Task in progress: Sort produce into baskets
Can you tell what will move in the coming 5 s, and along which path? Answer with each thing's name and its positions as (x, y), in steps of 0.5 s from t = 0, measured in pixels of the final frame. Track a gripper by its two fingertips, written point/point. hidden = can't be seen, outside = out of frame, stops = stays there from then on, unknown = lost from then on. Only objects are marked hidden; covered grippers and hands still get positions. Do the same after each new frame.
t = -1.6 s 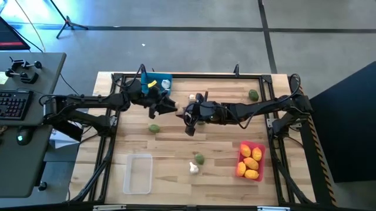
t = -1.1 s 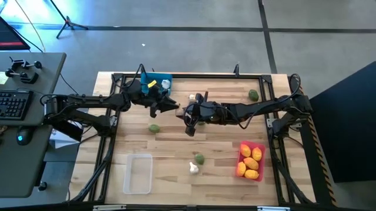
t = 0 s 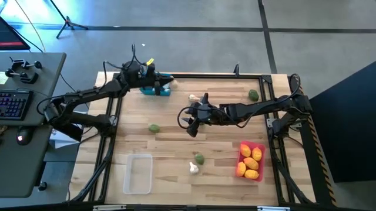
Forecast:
white garlic bulb: (174, 84) (165, 83) (160, 82) stops
robot's left gripper: (174, 79)/(174, 79) (157, 71)/(157, 71) (157, 76)/(158, 77) (155, 74)/(158, 75) (161, 76)/(161, 76) (168, 86)/(168, 86) (166, 103)/(166, 103) (165, 107)/(165, 107) (165, 111)/(165, 111) (165, 113)/(165, 113) (164, 114)/(164, 114)
robot's right gripper: (183, 117)/(185, 112) (185, 114)/(185, 114) (185, 110)/(185, 110) (186, 109)/(186, 109) (188, 115)/(188, 115) (191, 131)/(191, 131) (195, 166)/(196, 164) (191, 173)/(195, 166) (193, 169)/(195, 161) (193, 173)/(194, 164) (192, 173)/(193, 165)

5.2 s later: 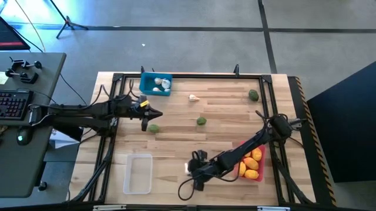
white garlic bulb: (189, 169) (170, 132) (167, 87) (168, 86) (167, 86) (164, 88) (162, 89) stops
white garlic bulb: (193, 98) (193, 98) (193, 98) (193, 98) (193, 98) (193, 98) (193, 98) (193, 98) (193, 98) (186, 97) (168, 88)
robot's left gripper: (163, 114)/(163, 114) (153, 105)/(153, 105) (146, 100)/(146, 100) (143, 93)/(143, 93) (143, 93)/(143, 93) (143, 94)/(143, 94) (143, 94)/(143, 94) (143, 94)/(143, 94) (143, 94)/(143, 94) (147, 97)/(147, 97) (150, 93)/(151, 93)
robot's right gripper: (188, 173)/(189, 168) (170, 137)/(172, 133) (166, 93)/(168, 90) (167, 86)/(169, 84) (166, 87)/(168, 85) (164, 90)/(169, 86) (165, 91)/(168, 87) (192, 99)/(193, 94) (196, 103)/(198, 96) (196, 103)/(196, 102) (168, 92)/(168, 92)

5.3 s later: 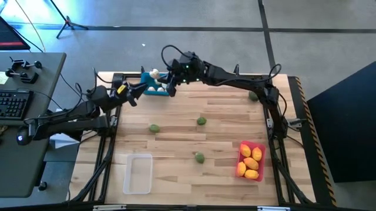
white garlic bulb: (154, 74) (150, 80) (150, 80) (149, 77) (147, 78) hidden hidden hidden (149, 82) stops
robot's left gripper: (147, 84)/(148, 85) (151, 76)/(154, 80) (152, 75)/(154, 78) (147, 67)/(148, 68) (148, 73)/(150, 73) (151, 77)/(153, 77) (150, 77)/(156, 78) (150, 71)/(150, 71) (146, 82)/(146, 82) (149, 98)/(149, 98) (151, 102)/(151, 102)
robot's right gripper: (159, 80)/(159, 80) (155, 87)/(155, 87) (155, 87)/(156, 87) (157, 88)/(160, 81) (161, 87)/(163, 80) (161, 87)/(164, 80) (160, 86)/(164, 80) (171, 88)/(171, 88) (178, 122)/(178, 122) (188, 131)/(189, 129) (193, 115)/(193, 115)

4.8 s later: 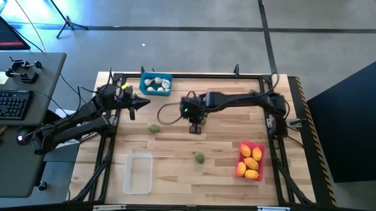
green fruit: (201, 121) (201, 121) (201, 121) (196, 124) (196, 123) hidden hidden (186, 127) (170, 138) (154, 150) (145, 157)
robot's right gripper: (191, 120)/(191, 120) (207, 118)/(207, 117) (202, 125)/(203, 116) (204, 126)/(203, 116) (197, 125)/(200, 117) (194, 121)/(202, 118) (193, 124)/(201, 120) (192, 124)/(195, 122) (169, 140)/(171, 135) (148, 156)/(149, 151) (142, 160)/(143, 155)

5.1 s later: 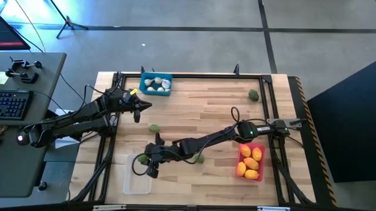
green fruit: (143, 159) (144, 159) (145, 169) stops
green fruit: (200, 158) (200, 158) (200, 158) hidden hidden (200, 158) (200, 158) (200, 158) (199, 158) (195, 160) (168, 166)
robot's right gripper: (142, 161)/(144, 156) (143, 163)/(145, 156) (143, 163)/(145, 155) (154, 153)/(154, 153) (175, 161)/(175, 161) (209, 150)/(209, 150) (210, 143)/(210, 143) (200, 158)/(204, 155) (197, 161)/(206, 155) (196, 161)/(202, 156) (170, 164)/(172, 161)

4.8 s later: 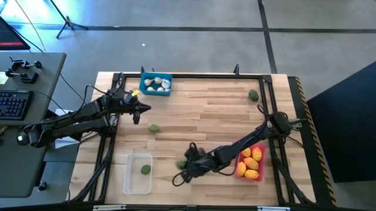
green fruit: (182, 165) (147, 168) (142, 175) (143, 175) (142, 181) (142, 186) stops
robot's right gripper: (182, 166)/(184, 163) (150, 170)/(151, 166) (143, 178)/(145, 174) (144, 178)/(146, 173) (143, 183)/(146, 174) (150, 157)/(150, 157) (151, 146)/(151, 146) (149, 144)/(149, 144) (164, 135)/(164, 135) (204, 116)/(204, 116) (239, 107)/(239, 107)

